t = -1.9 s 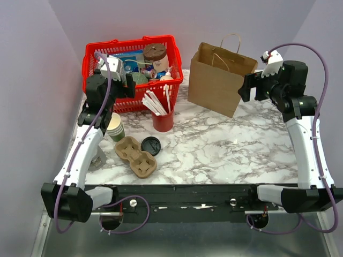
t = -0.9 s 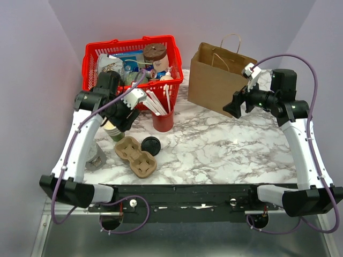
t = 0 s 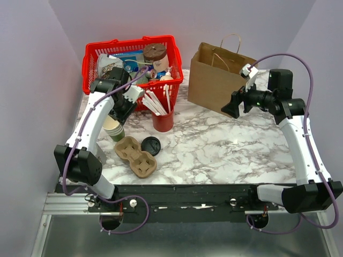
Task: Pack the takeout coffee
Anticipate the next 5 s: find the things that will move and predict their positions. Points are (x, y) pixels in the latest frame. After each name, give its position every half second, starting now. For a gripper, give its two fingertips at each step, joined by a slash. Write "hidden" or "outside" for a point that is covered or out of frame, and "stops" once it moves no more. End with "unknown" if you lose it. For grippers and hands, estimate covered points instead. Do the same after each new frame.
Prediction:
green paper cup: (114, 125) (114, 125) (114, 125) (114, 125) (113, 124) (106, 120) (108, 120) (103, 114) hidden hidden hidden
stack of green paper cups: (115, 128) (115, 128) (115, 128) (115, 128) (115, 128) (107, 124) (111, 125) (107, 128) stops
robot's left gripper: (117, 120)/(123, 124) (114, 122)/(119, 124) (118, 124)/(121, 126) (119, 125)/(119, 125) (116, 123)/(116, 123) (108, 118)/(108, 118) (107, 124)/(107, 124) (104, 116)/(104, 116) (96, 96)/(96, 96) (158, 94)/(158, 94) (180, 103)/(180, 103)
robot's right gripper: (222, 109)/(233, 97) (221, 111)/(233, 100) (221, 111)/(232, 100) (220, 111)/(231, 101) (219, 111)/(230, 100) (219, 111)/(230, 100) (218, 110)/(229, 100) (218, 110)/(228, 100) (217, 110)/(228, 100) (222, 98)/(236, 90) (256, 91)/(274, 94)

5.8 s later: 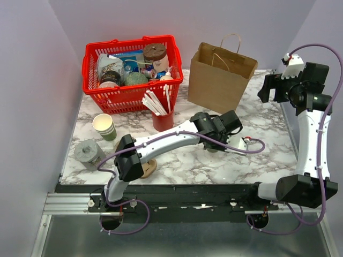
robot's left gripper: (212, 144)/(212, 144) (210, 147)/(210, 147) (213, 139)/(212, 148) (170, 119)/(175, 137) (154, 142)/(162, 150) (162, 145)/(167, 149) (161, 148)/(165, 151) (159, 148)/(163, 151) (159, 149)/(162, 151) stops
robot's right gripper: (259, 93)/(279, 91) (257, 94)/(276, 91) (255, 94)/(273, 91) (252, 93)/(270, 88) (241, 93)/(256, 88) (239, 95)/(254, 90) stops

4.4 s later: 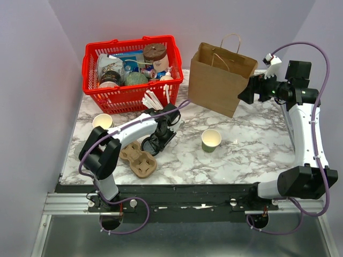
black cup lid: (151, 146) (151, 146) (151, 145) (155, 142) (165, 135) (197, 124) (211, 123) (214, 129) (216, 134) (215, 135) (213, 136)
robot's left gripper: (159, 148)/(162, 151) (159, 150)/(161, 151) (159, 151)/(159, 151) (156, 148)/(156, 148) (165, 141)/(165, 141) (194, 129)/(194, 129) (216, 123)/(216, 123) (218, 130)/(218, 130) (216, 133)/(216, 133) (215, 135)/(215, 135) (210, 135)/(211, 135)
robot's right gripper: (239, 96)/(254, 91) (239, 96)/(254, 91) (239, 96)/(254, 91) (239, 96)/(253, 91) (237, 97)/(251, 92) (232, 111)/(243, 106) (234, 115)/(244, 112) (232, 117)/(241, 116) (229, 125)/(237, 121) (222, 131)/(229, 124) (218, 132)/(224, 125)

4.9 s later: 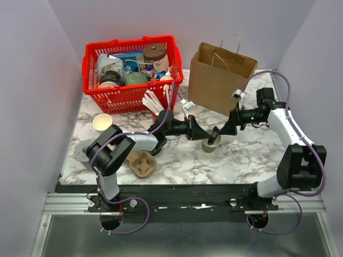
robot's left gripper: (211, 135)/(211, 135) (209, 135)/(211, 136) (207, 134)/(210, 136) (203, 133)/(206, 135) (202, 132)/(206, 134) (202, 132)/(206, 134) (203, 133)/(206, 135) (205, 132)/(208, 133) (208, 130)/(211, 131) stops
robot's right gripper: (219, 132)/(224, 125) (216, 133)/(221, 125) (212, 128)/(217, 120) (209, 128)/(215, 120) (208, 128)/(215, 121) (208, 127)/(215, 121) (208, 127)/(215, 121) (208, 127)/(215, 121) (210, 127)/(218, 119) (214, 132)/(223, 124) (218, 139)/(228, 135)

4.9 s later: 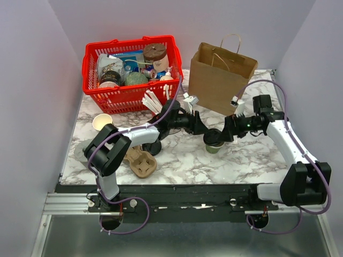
robot's left gripper: (205, 128)/(209, 131) (206, 130)/(210, 133) (207, 131)/(211, 133) (208, 132)/(213, 134) (210, 132)/(214, 135) (203, 129)/(208, 132) (203, 133)/(208, 135) (206, 134)/(211, 136) (208, 134)/(212, 137) stops
robot's right gripper: (218, 139)/(227, 134) (216, 140)/(223, 138) (215, 140)/(222, 139) (215, 140)/(222, 139) (215, 140)/(221, 139) (215, 140)/(221, 139) (215, 139)/(221, 138) stops

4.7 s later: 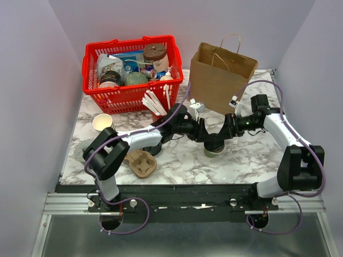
robot's left gripper: (208, 136)/(212, 139) (208, 136)/(212, 139) (208, 135)/(213, 137) (209, 134)/(213, 136) (204, 125)/(209, 128) (202, 134)/(207, 137) (204, 135)/(208, 138) stops

